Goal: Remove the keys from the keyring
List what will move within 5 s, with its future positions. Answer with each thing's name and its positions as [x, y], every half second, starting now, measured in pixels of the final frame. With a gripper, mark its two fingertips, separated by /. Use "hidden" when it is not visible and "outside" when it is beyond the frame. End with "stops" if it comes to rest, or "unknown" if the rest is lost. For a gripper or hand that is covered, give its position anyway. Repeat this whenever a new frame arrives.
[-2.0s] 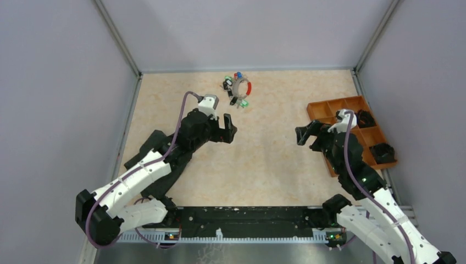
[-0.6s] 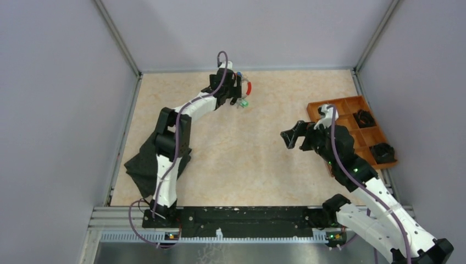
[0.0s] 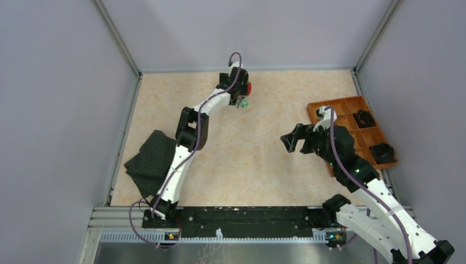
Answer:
large keyring with red handle and tagged keys: [237, 90] [245, 109] [245, 141] [240, 144] [240, 144] [245, 146] [251, 148] [254, 149] [254, 150] [255, 152] [251, 152]
robot's left gripper: [225, 90]/[241, 91] [229, 112]/[246, 116] [206, 138]/[224, 139] [216, 150]/[230, 147] [215, 145]/[227, 141] [231, 136]/[242, 136] [235, 143]/[247, 144] [233, 145]/[242, 144] [243, 141]/[248, 141] [245, 142]/[250, 142] [230, 145]/[240, 143]
robot's right gripper: [282, 136]/[302, 134] [280, 136]/[299, 133] [270, 139]/[288, 138] [262, 140]/[277, 139] [253, 137]/[264, 137] [259, 145]/[270, 146] [264, 148]/[276, 150] [267, 153]/[278, 157] [259, 150]/[267, 154] [257, 153]/[259, 154] [255, 152]/[256, 152]

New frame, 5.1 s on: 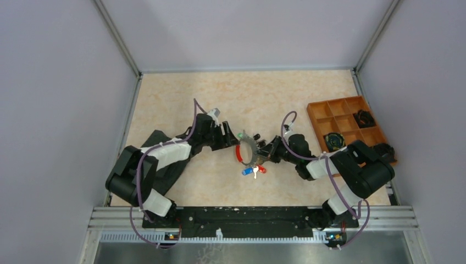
large keyring with red handle and tagged keys: [250, 152] [245, 149] [247, 144] [250, 145] [250, 145] [249, 146] [251, 141] [255, 133] stops
robot's left gripper: [229, 146]/[239, 143] [236, 153]/[242, 149] [243, 146]/[244, 143] [248, 146]/[248, 145] [248, 145]/[249, 143] [248, 145]/[248, 145] [249, 140]/[249, 140] [253, 129]/[253, 129] stops
robot's right gripper: [255, 152]/[255, 152] [252, 148]/[252, 148] [254, 143]/[255, 144] [258, 144]/[258, 144] [258, 146]/[258, 146] [257, 144]/[263, 146] [269, 137]/[281, 134] [271, 162]/[276, 146] [262, 175]/[265, 160] [259, 170]/[264, 156] [258, 166]/[263, 155]

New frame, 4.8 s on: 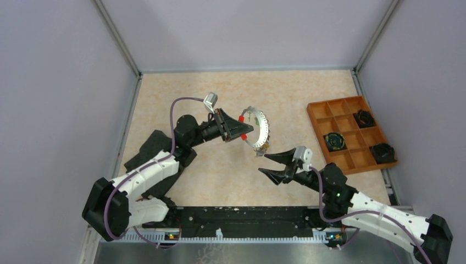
robot's right gripper: [259, 167]/[264, 155] [257, 165]/[262, 154] [256, 164]/[260, 154] [256, 162]/[260, 153] stops

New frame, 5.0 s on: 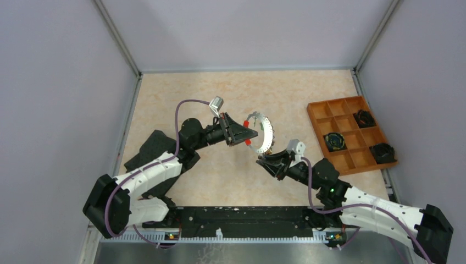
large keyring with red handle and tagged keys: [259, 134] [259, 135] [258, 136] [257, 139] [257, 142] [256, 145] [257, 148] stops
robot's left gripper: [257, 132]/[257, 132] [257, 134]/[257, 134] [255, 135]/[255, 135] [255, 138]/[255, 138] [254, 140]/[254, 140] [254, 144]/[254, 144] [257, 149]/[257, 149] stops
robot's right gripper: [256, 160]/[258, 157] [257, 160]/[257, 159] [258, 160]/[258, 160] [259, 163]/[259, 162] [258, 163]/[259, 163] [260, 167]/[261, 167] [259, 167]/[259, 167] [260, 168]/[260, 167] [259, 167]/[260, 167] [261, 166]/[261, 165] [264, 167]/[264, 166]

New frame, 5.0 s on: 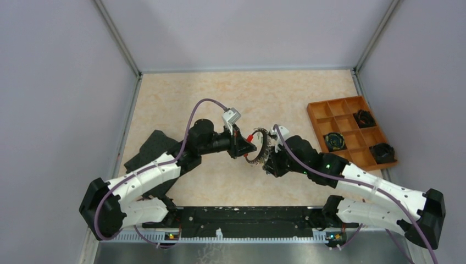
large keyring with red handle and tagged keys: [258, 147] [258, 149] [256, 157] [254, 164] [252, 168] [252, 171] [252, 172] [252, 173] [252, 175] [252, 179] [252, 183]
robot's left gripper: [256, 147]/[256, 147] [255, 148]/[255, 148] [253, 153]/[255, 154] [245, 165]/[251, 167] [239, 166]/[246, 170] [241, 170]/[249, 177] [237, 171]/[245, 180] [244, 165]/[248, 171] [254, 166]/[256, 172] [254, 171]/[255, 178] [255, 174]/[257, 180]
robot's right gripper: [264, 167]/[264, 166] [264, 168]/[264, 167] [264, 172]/[264, 172] [266, 178]/[266, 178] [266, 177]/[266, 176] [267, 177]/[267, 177] [267, 176]/[267, 176] [265, 174]/[265, 174] [261, 177]/[262, 176] stops

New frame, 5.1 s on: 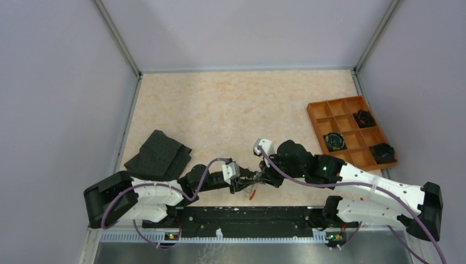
robot's right gripper: [259, 179]/[259, 178] [257, 179]/[257, 178] [257, 178]/[257, 178] [263, 175]/[263, 175] [265, 174]/[265, 174] [262, 175]/[263, 174] [262, 175]/[262, 175] [261, 177]/[261, 176] [263, 173]/[263, 173] [263, 172]/[263, 172] [262, 169]/[262, 169]

